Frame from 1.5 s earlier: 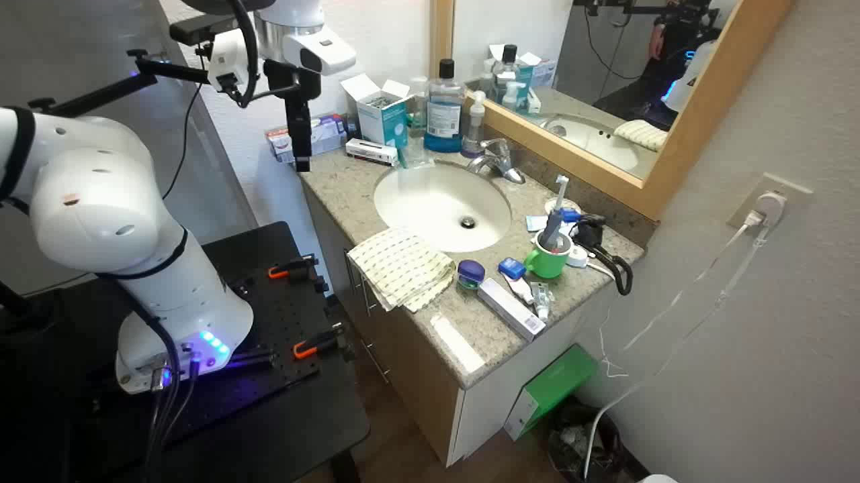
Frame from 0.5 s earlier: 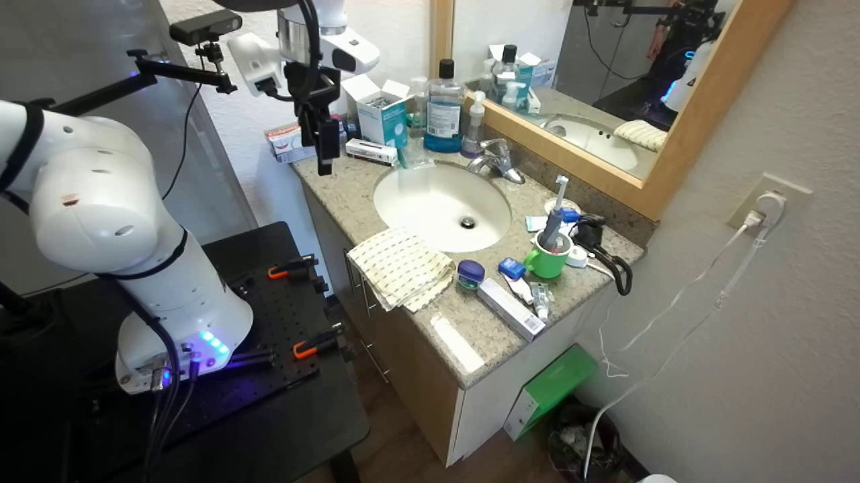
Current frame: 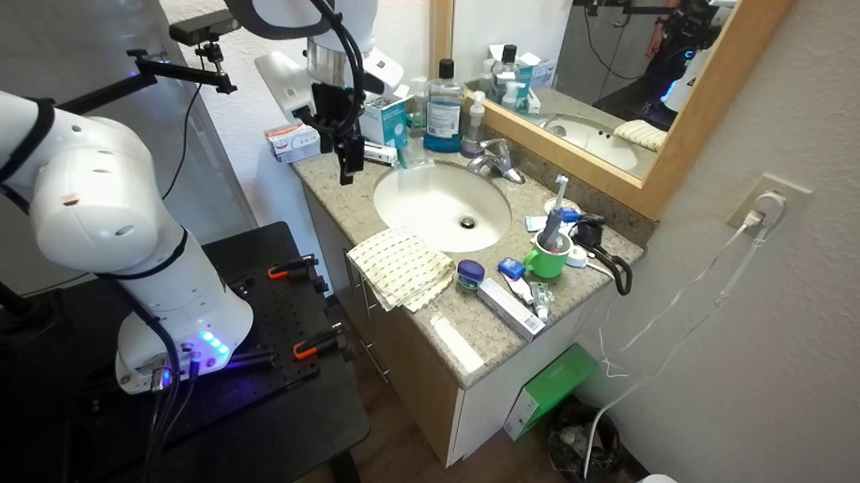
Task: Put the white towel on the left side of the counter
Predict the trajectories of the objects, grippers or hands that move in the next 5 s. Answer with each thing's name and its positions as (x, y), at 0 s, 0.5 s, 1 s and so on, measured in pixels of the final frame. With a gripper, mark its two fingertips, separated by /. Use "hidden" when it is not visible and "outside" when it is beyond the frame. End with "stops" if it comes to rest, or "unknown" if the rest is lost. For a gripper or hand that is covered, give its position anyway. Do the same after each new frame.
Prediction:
gripper: (348, 182)/(329, 154) (349, 187)/(330, 157) (369, 217)/(345, 186) (410, 247)/(380, 217) (442, 270)/(407, 240) (437, 292)/(403, 261) (421, 287)/(389, 254) (418, 289)/(386, 256) (401, 297)/(373, 264) (410, 303)/(380, 272) (405, 297)/(378, 272)

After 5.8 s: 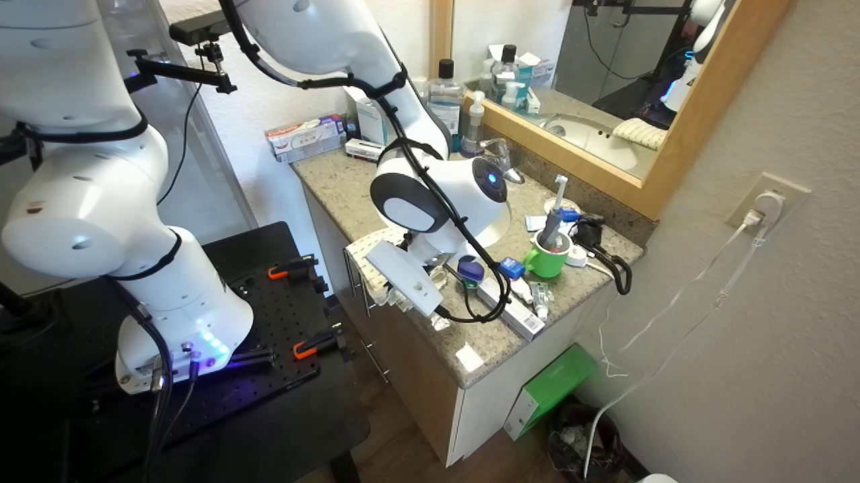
white patterned towel: (398, 268) (396, 269) (394, 269) (388, 253) (379, 226) (366, 199) (341, 177) (343, 184) (320, 195) (308, 210) (309, 222)
gripper: (390, 289)/(389, 287) (385, 276)/(383, 275) (378, 242)/(377, 241) (377, 219)/(376, 219) (370, 189)/(368, 189) (334, 120)/(333, 120) (317, 91)/(317, 91) (316, 101)/(315, 101) (278, 117)/(277, 117) (267, 131)/(266, 131) (276, 151)/(275, 151)

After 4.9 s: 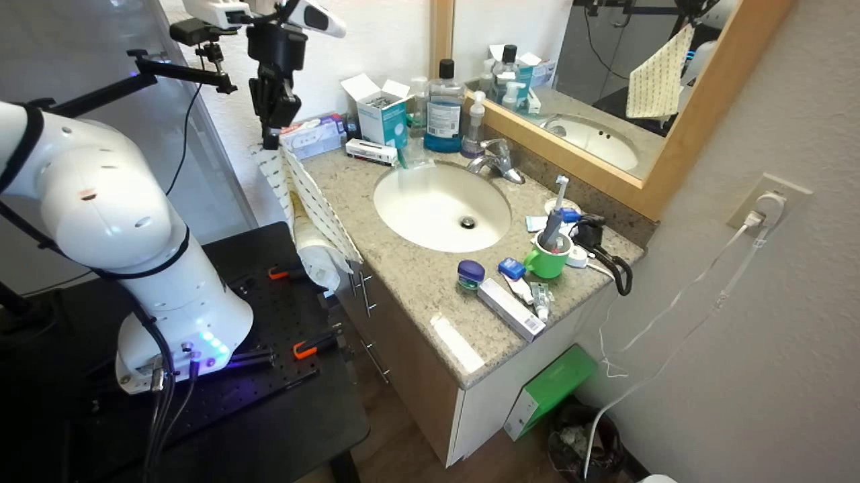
white patterned towel: (308, 221) (315, 222) (333, 217) (335, 208) (340, 201) (344, 205) (344, 214) (342, 200) (338, 180) (335, 160) (309, 140)
gripper: (272, 148)/(272, 148) (294, 150)/(293, 150) (303, 150)/(302, 149) (304, 142)/(303, 142) (312, 130)/(311, 130) (326, 132)/(325, 131) (333, 147)/(332, 146) (335, 142)/(335, 141) (321, 109)/(321, 108) (311, 92)/(311, 91) (276, 68)/(275, 67)

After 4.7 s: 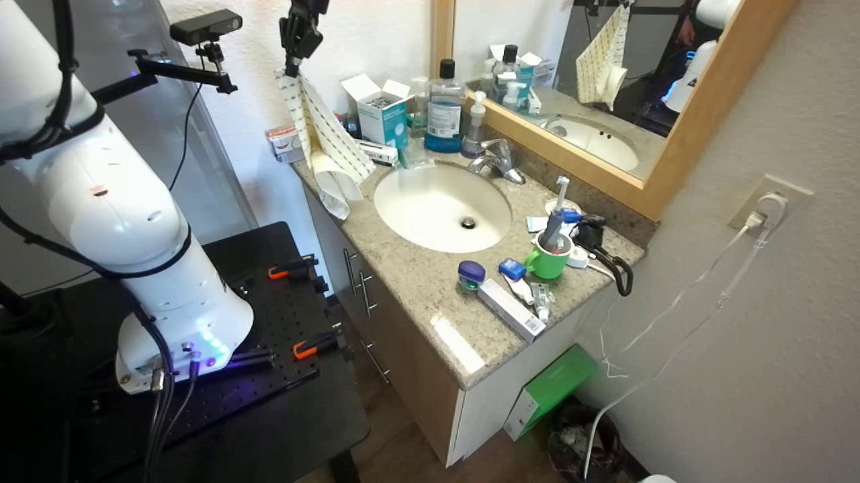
white patterned towel: (324, 145) (301, 137) (334, 158) (348, 171) (350, 150) (338, 131) (324, 116) (322, 115) (328, 114) (332, 109) (308, 102)
gripper: (292, 78)/(292, 77) (276, 66)/(275, 66) (316, 84)/(315, 84) (347, 100)/(346, 100) (333, 64)/(332, 64) (312, 37)/(311, 38) (296, 18)/(295, 18) (298, 19)/(297, 20) (302, 19)/(301, 19) (305, 11)/(303, 11) (288, 12)/(287, 12)

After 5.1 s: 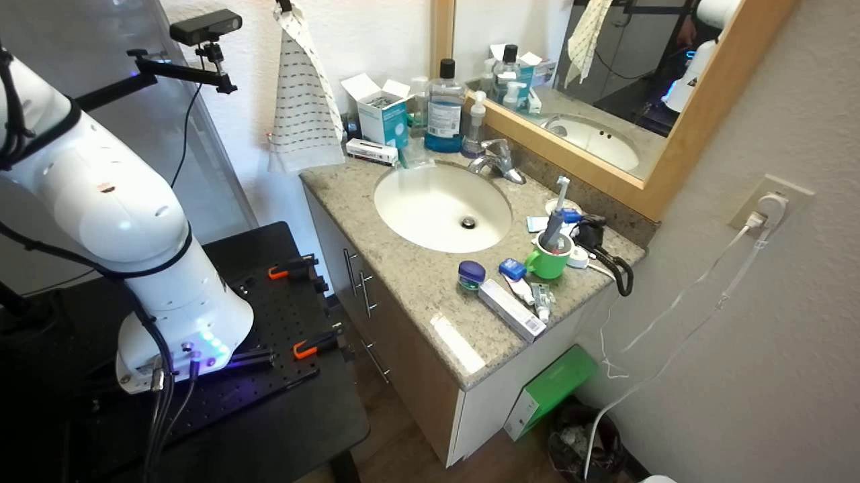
white patterned towel: (304, 101) (344, 124) (346, 151) (347, 153) (351, 114) (376, 127) (359, 143) (342, 162) (332, 179) (337, 197) (341, 204)
gripper: (288, 12)/(287, 12) (313, 37)/(312, 36) (326, 81)/(325, 80) (321, 74)/(320, 73) (337, 28)/(336, 26) (351, 29)/(351, 27) (334, 54)/(333, 53) (302, 89)/(302, 88) (288, 116)/(287, 115) (291, 137)/(287, 125) (296, 137)/(284, 108)

